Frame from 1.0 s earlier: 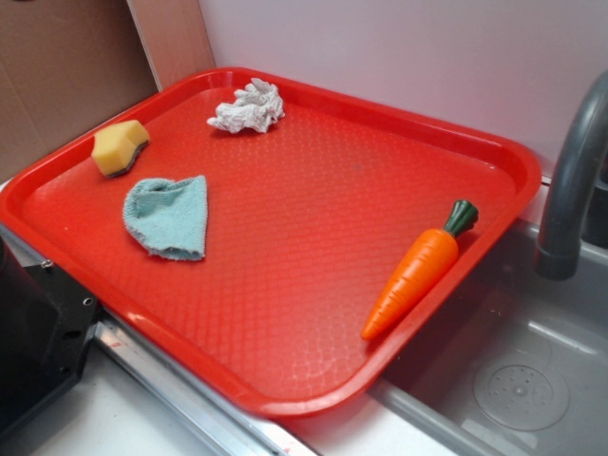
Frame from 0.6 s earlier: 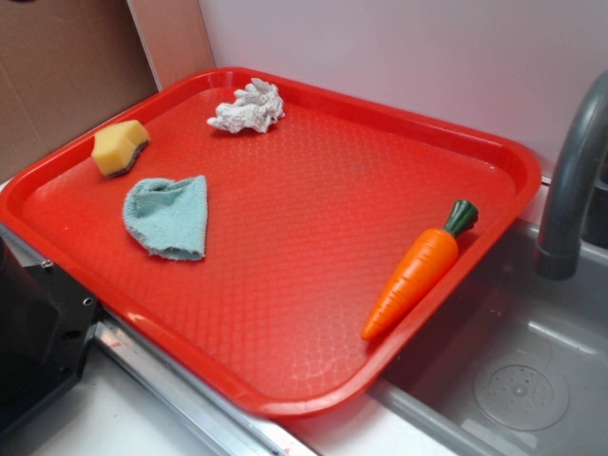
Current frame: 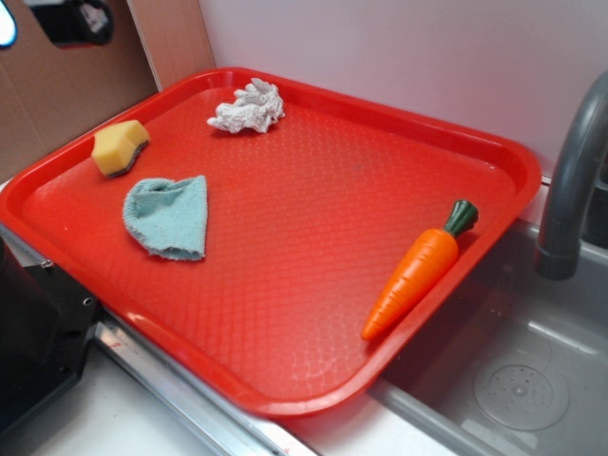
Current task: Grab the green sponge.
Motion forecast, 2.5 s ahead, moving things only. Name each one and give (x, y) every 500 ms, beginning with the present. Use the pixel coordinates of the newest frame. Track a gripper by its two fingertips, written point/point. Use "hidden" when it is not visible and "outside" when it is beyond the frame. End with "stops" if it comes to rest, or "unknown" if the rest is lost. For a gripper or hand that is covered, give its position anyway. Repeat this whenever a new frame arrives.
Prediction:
yellow sponge with dark green pad: (120, 147) (120, 147) (120, 147) (126, 141) (130, 127) (131, 102)
robot's right gripper: (12, 43)/(90, 40) (67, 99)/(142, 79) (94, 139)/(157, 119) (106, 157)/(164, 140) (126, 160)/(159, 149) (130, 145)/(156, 139)

